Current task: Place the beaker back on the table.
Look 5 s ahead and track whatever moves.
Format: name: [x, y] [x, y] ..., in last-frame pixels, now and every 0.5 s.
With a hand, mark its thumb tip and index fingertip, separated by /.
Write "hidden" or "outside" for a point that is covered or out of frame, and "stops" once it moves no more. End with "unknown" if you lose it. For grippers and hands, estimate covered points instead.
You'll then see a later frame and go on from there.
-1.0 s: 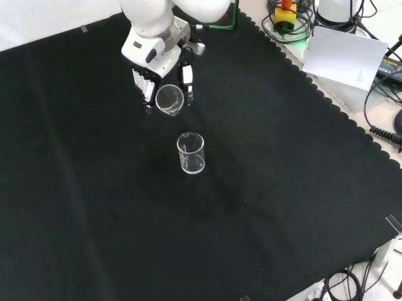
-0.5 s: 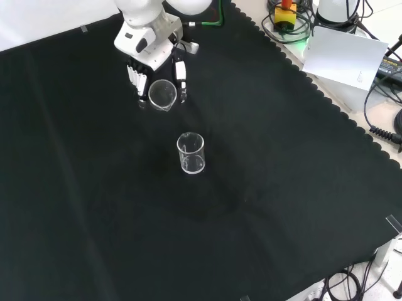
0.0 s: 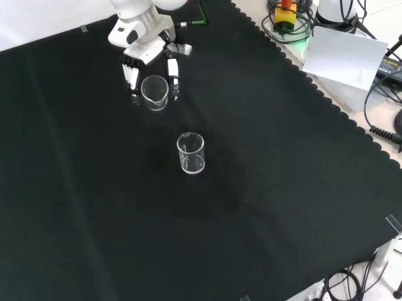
clear glass beaker: [155, 93] [155, 99] [153, 103] [154, 110] [153, 115] [155, 121] [154, 121] [152, 117] [149, 115] [146, 114] [145, 114]
white five-fingered robot hand: [175, 98]/[136, 103] [174, 103]/[137, 108] [172, 107]/[136, 112] [172, 113]/[136, 118] [171, 118]/[136, 124] [173, 124]/[138, 130] [172, 124]/[138, 130] [170, 121]/[135, 126] [167, 118]/[133, 123] [164, 117]/[129, 122] [162, 118]/[124, 121]

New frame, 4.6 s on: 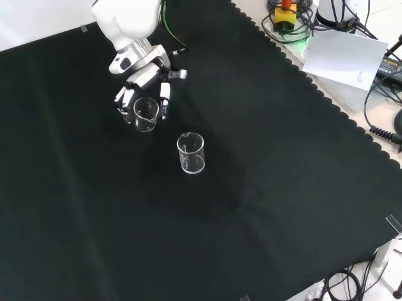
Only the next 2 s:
clear glass beaker: [146, 114] [144, 114] [142, 114] [137, 115] [136, 115]
white five-fingered robot hand: [163, 117]/[128, 122] [162, 118]/[124, 121] [160, 117]/[118, 119] [154, 110]/[111, 110] [151, 102]/[108, 100]

